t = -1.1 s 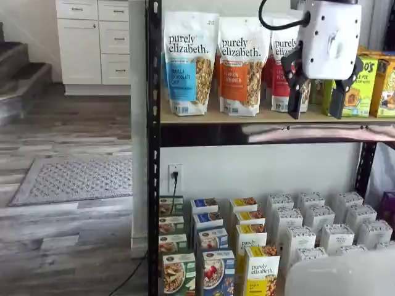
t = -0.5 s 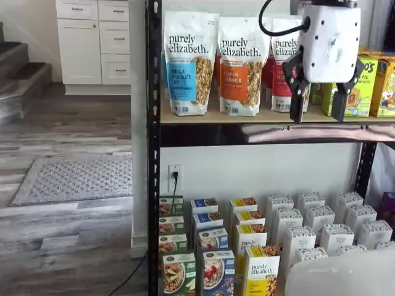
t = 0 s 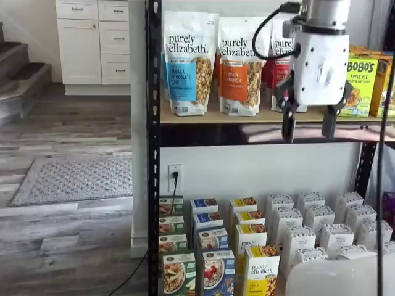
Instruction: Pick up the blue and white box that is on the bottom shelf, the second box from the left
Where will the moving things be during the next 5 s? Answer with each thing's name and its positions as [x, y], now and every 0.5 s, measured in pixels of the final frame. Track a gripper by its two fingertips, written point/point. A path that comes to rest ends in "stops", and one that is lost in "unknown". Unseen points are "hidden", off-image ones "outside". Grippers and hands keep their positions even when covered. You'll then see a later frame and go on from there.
robot gripper: [289, 142]/[329, 138] [276, 164]/[315, 160] [261, 185]/[299, 182] [252, 204]/[287, 201] [241, 221]/[275, 218] [231, 231]/[264, 228] [223, 239]/[255, 236] [221, 243]/[251, 241] [220, 247]/[249, 244] [217, 249]/[245, 245] [214, 251]/[241, 248]

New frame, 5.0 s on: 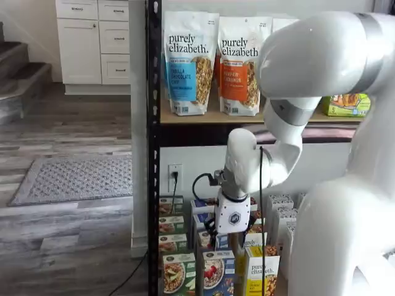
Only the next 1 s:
robot gripper: [214, 251]/[241, 248] [210, 255]/[237, 252] [207, 259]/[234, 256]

